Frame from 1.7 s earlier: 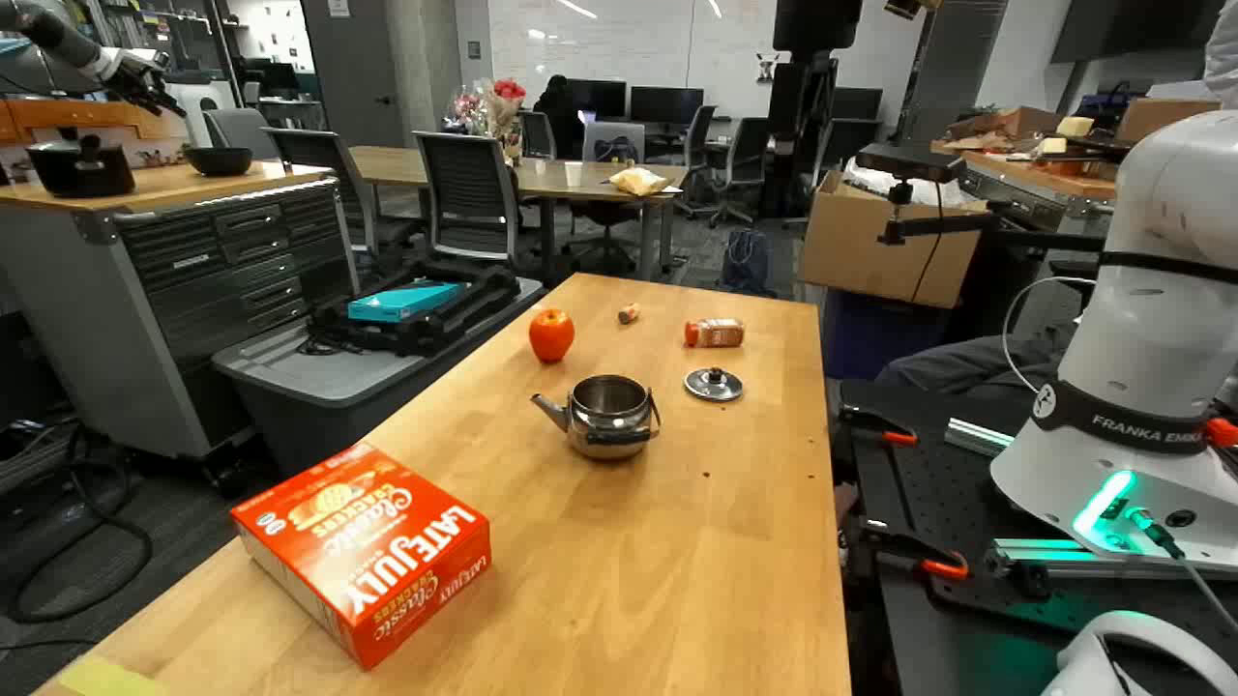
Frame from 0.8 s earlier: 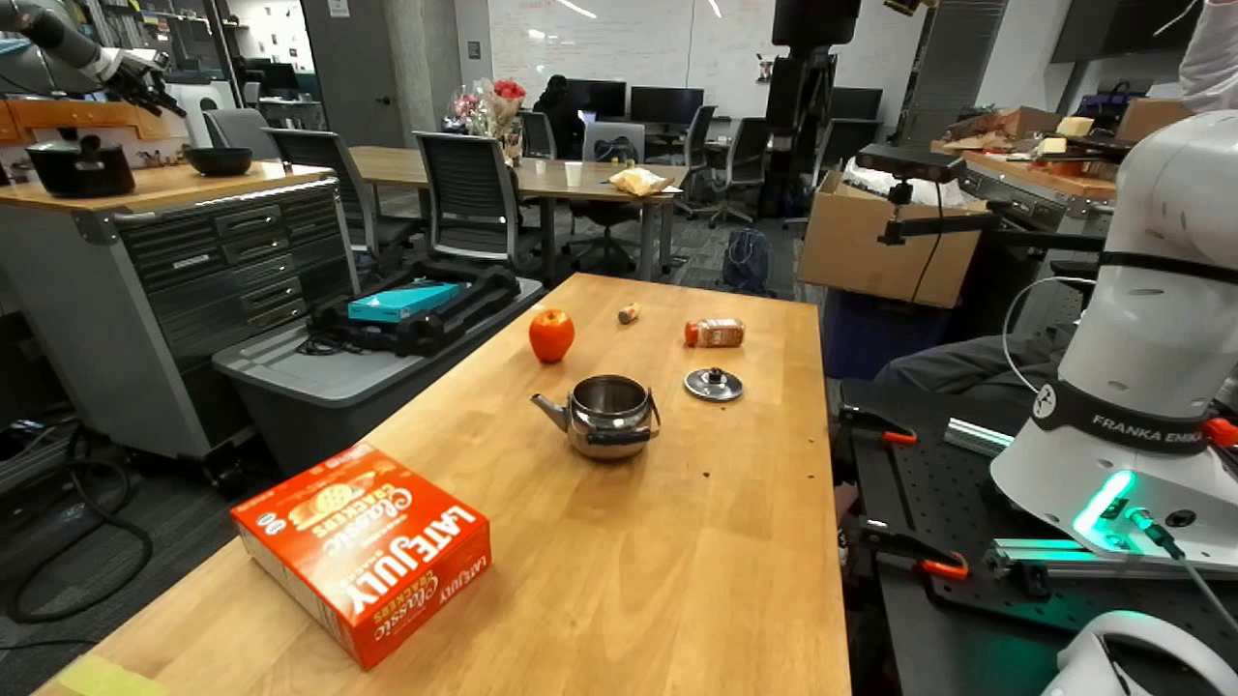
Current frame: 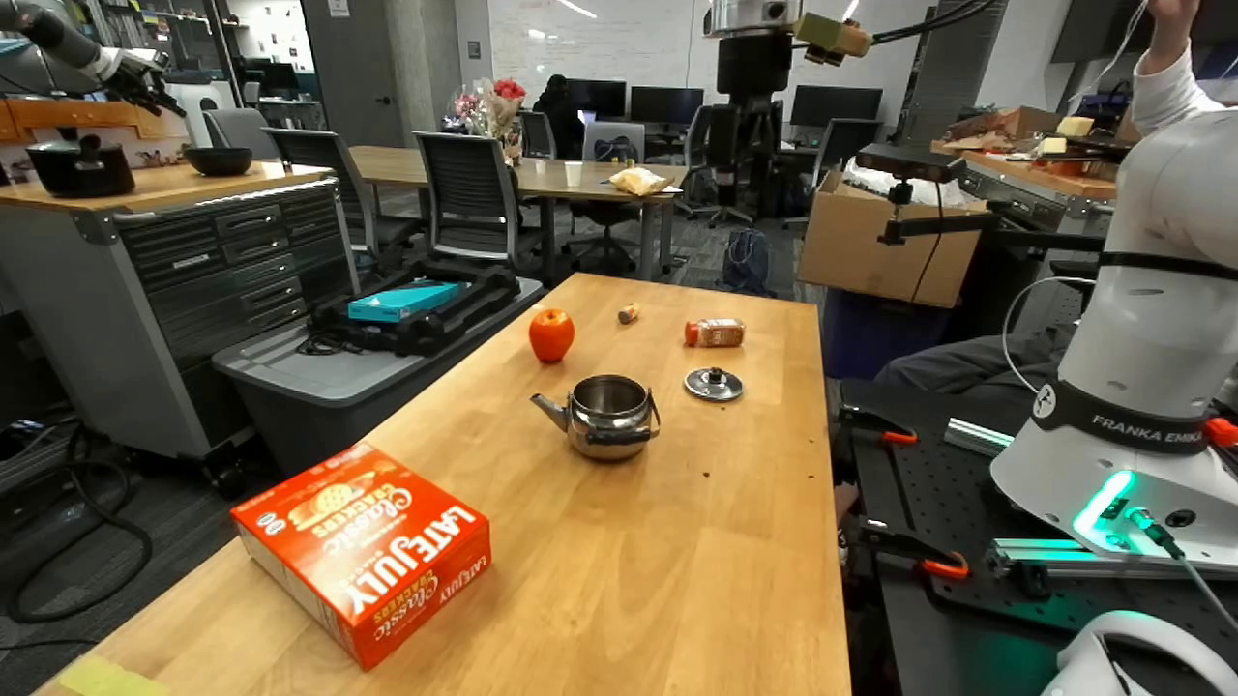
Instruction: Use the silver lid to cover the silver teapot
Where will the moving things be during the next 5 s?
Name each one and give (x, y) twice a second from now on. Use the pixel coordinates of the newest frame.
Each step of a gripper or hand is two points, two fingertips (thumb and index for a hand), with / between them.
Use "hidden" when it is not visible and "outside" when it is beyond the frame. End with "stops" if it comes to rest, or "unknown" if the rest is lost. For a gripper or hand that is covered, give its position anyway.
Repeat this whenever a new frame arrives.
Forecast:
human hand: outside (1166, 6)/(1143, 12) (1163, 19)/(1141, 18) (1175, 46)/(1153, 38) outside outside outside outside outside outside outside
gripper: (757, 192)/(729, 205) (719, 221)/(690, 235) (710, 248)/(683, 264) (719, 276)/(693, 293) (725, 295)/(701, 315) (725, 320)/(709, 343) (728, 332)/(720, 357) (730, 338)/(731, 364) (723, 351)/(731, 377) (710, 360)/(717, 386) (708, 371)/(713, 389)

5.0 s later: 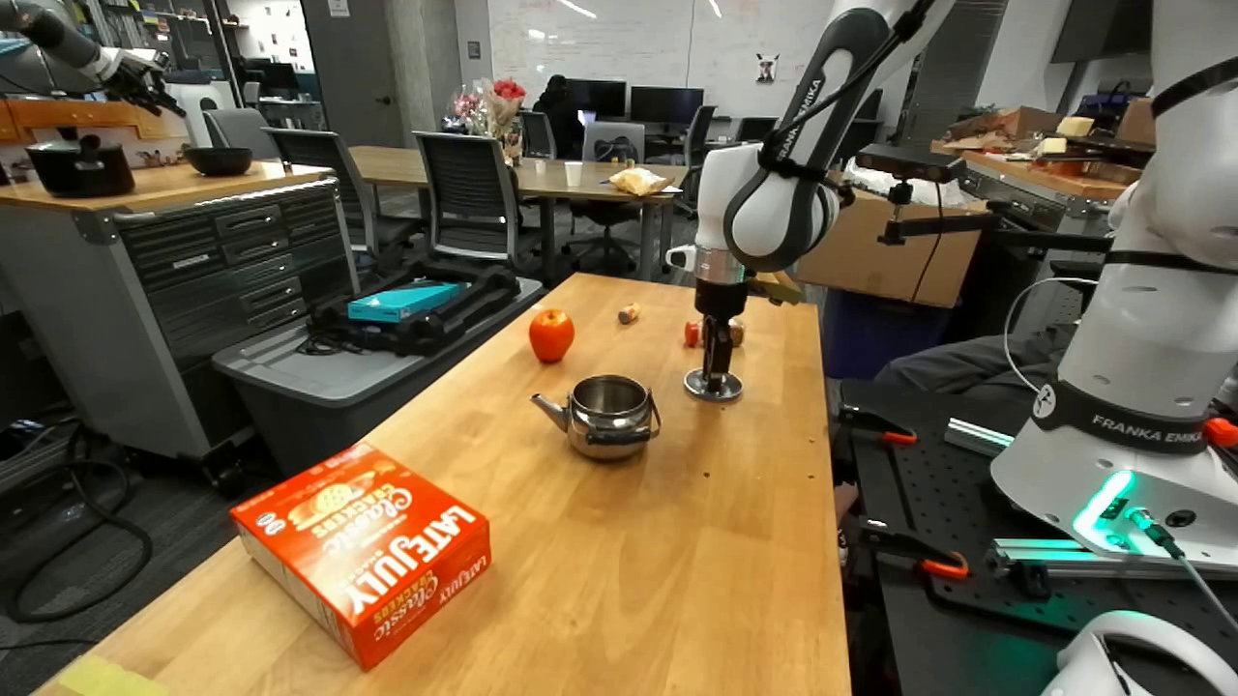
silver lid: (714, 385) (710, 384) (707, 382) (704, 373) (695, 363) (678, 360) (658, 363) (638, 366) (629, 376) (616, 382) (606, 389)
human hand: outside outside outside outside (1194, 10)/(1174, 6) (1187, 4)/(1164, 2) (1179, 3)/(1156, 2) (1172, 2)/(1148, 2) (1165, 7)/(1140, 2) (1159, 13)/(1134, 7) (1153, 25)/(1128, 15)
gripper: (708, 371)/(713, 389) (704, 372)/(706, 380) (703, 371)/(705, 379) (700, 363)/(701, 371) (692, 352)/(692, 360) (675, 349)/(675, 357) (651, 351)/(649, 359) (636, 353)/(632, 361) (628, 361)/(625, 370) (616, 367)/(611, 375) (604, 375)/(599, 383)

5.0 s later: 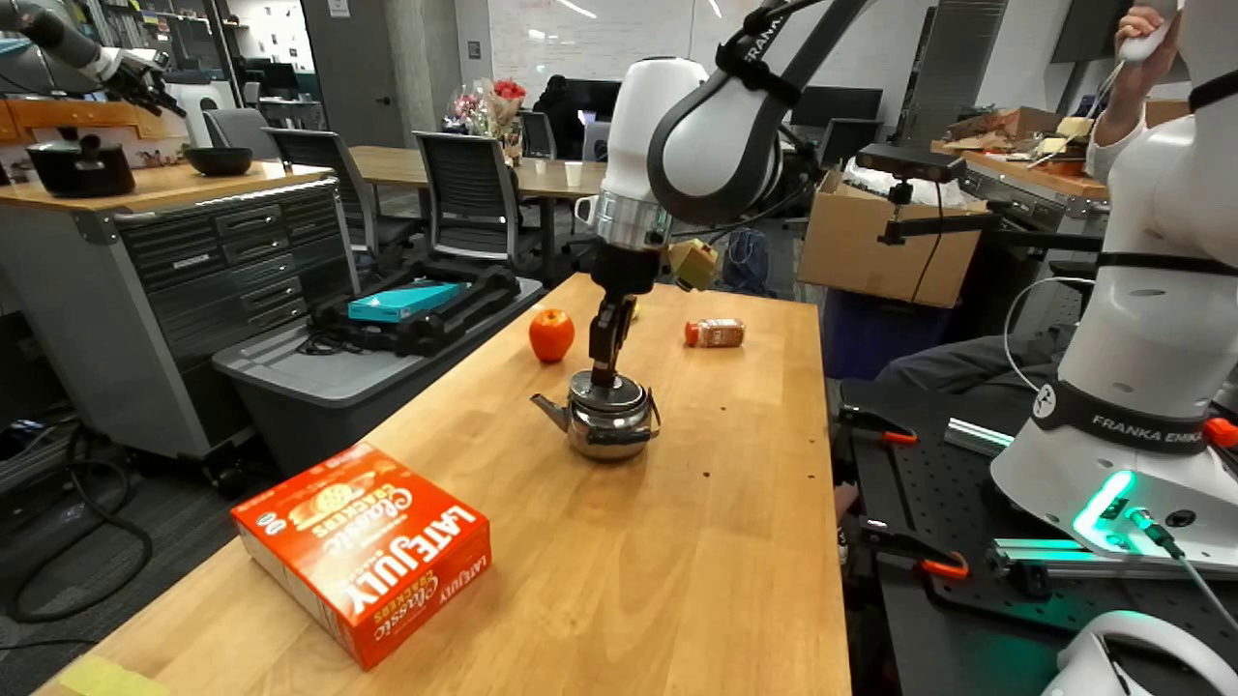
silver lid: (606, 389) (602, 389) (604, 387) (607, 385) (624, 385) stops
silver teapot: (606, 418) (602, 418) (603, 415) (605, 412) (620, 410) stops
gripper: (604, 375)/(599, 383) (599, 375)/(593, 383) (598, 374)/(592, 382) (606, 372)/(601, 381) (624, 371)/(618, 380) (631, 369)/(625, 379) (631, 368)/(625, 379) (635, 351)/(618, 379) (637, 326)/(620, 354) (677, 305)/(665, 331) (723, 289)/(717, 313)

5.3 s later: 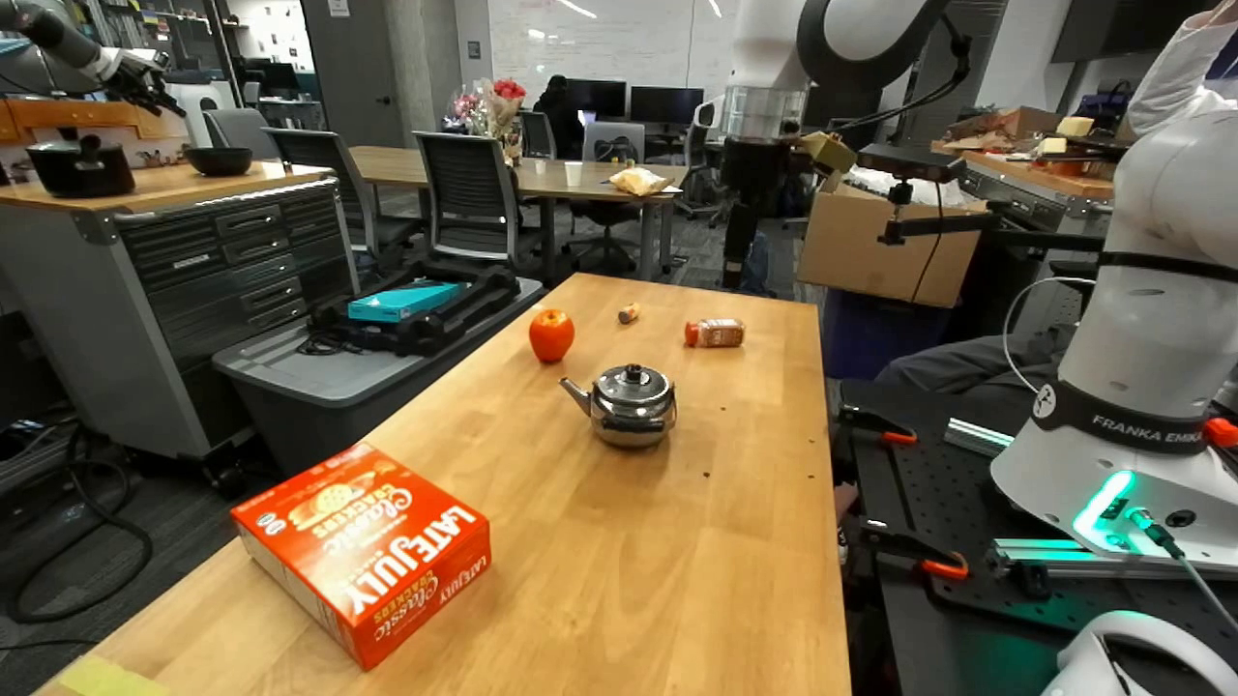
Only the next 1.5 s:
gripper: (736, 266)/(731, 287) (775, 220)/(777, 229) (812, 183)/(820, 184) unknown

